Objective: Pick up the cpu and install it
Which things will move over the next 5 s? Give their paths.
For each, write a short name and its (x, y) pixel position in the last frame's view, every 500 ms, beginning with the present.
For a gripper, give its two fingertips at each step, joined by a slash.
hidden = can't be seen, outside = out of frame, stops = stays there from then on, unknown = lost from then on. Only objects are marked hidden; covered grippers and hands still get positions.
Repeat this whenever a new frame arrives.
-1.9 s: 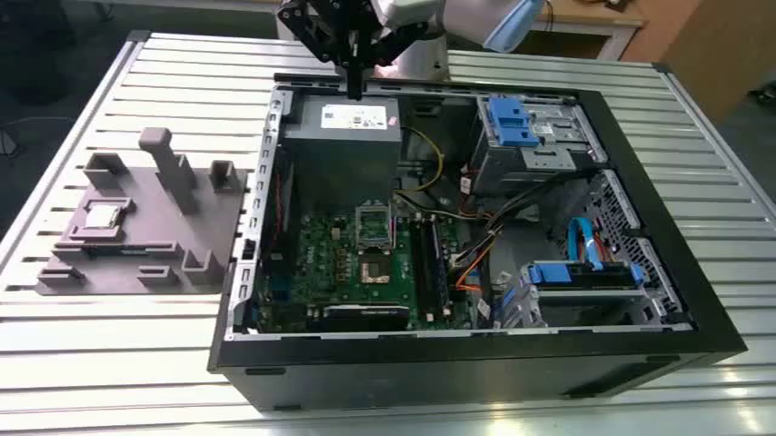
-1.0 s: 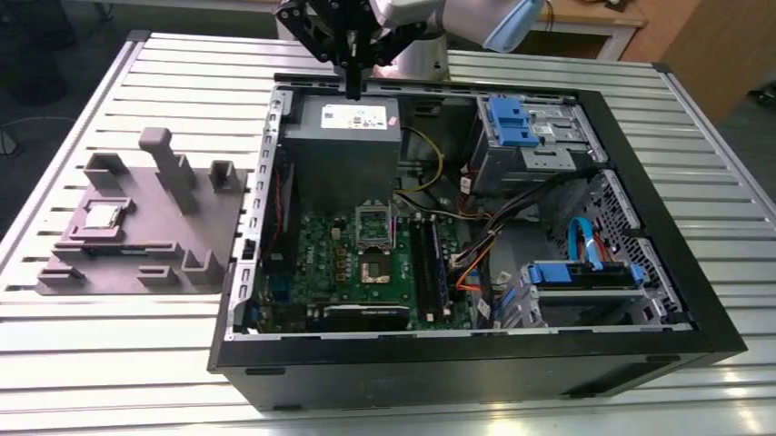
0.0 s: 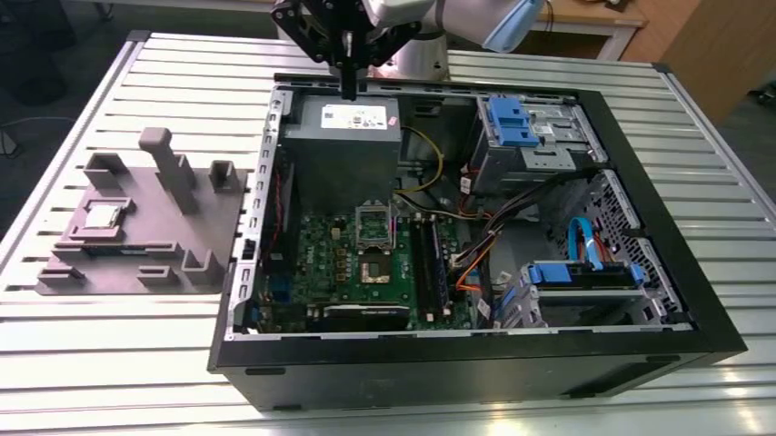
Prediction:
gripper: (352, 97)/(351, 97) (351, 97)/(350, 97) (350, 97)/(349, 97) (348, 97)/(348, 97) (347, 97)/(347, 97) (346, 97)/(346, 97) (345, 97)/(345, 97) (328, 96)/(327, 96) (327, 96)/(327, 96) (321, 97)/(320, 97) (319, 97)/(319, 97)

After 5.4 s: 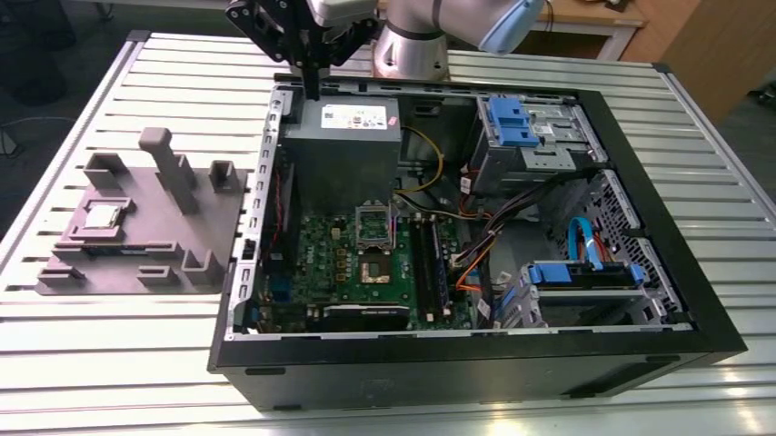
gripper: (316, 97)/(316, 97) (313, 97)/(313, 97) (310, 97)/(310, 97) (308, 97)/(308, 97) (306, 97)/(306, 97) (304, 97)/(303, 97) (301, 97)/(301, 97) (300, 97)/(299, 97) stops

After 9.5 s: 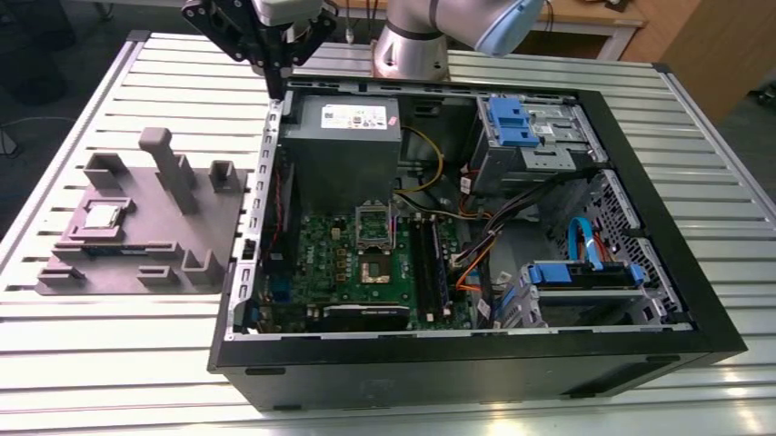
gripper: (282, 98)/(281, 98) (280, 98)/(280, 98) (278, 98)/(278, 98) (277, 98)/(277, 98) (276, 98)/(276, 98) (275, 98)/(275, 98) (273, 98)/(273, 98) (272, 98)/(272, 98) (269, 97)/(269, 97) stops

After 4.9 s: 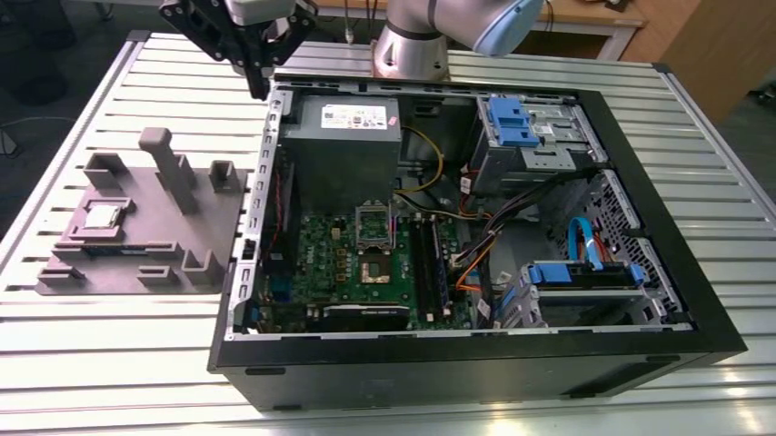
gripper: (264, 98)/(264, 98) (263, 98)/(262, 98) (261, 98)/(261, 98) (260, 98)/(260, 98) (258, 99)/(258, 99) (249, 102)/(249, 102) (247, 102)/(247, 102) (244, 102)/(243, 102) stops

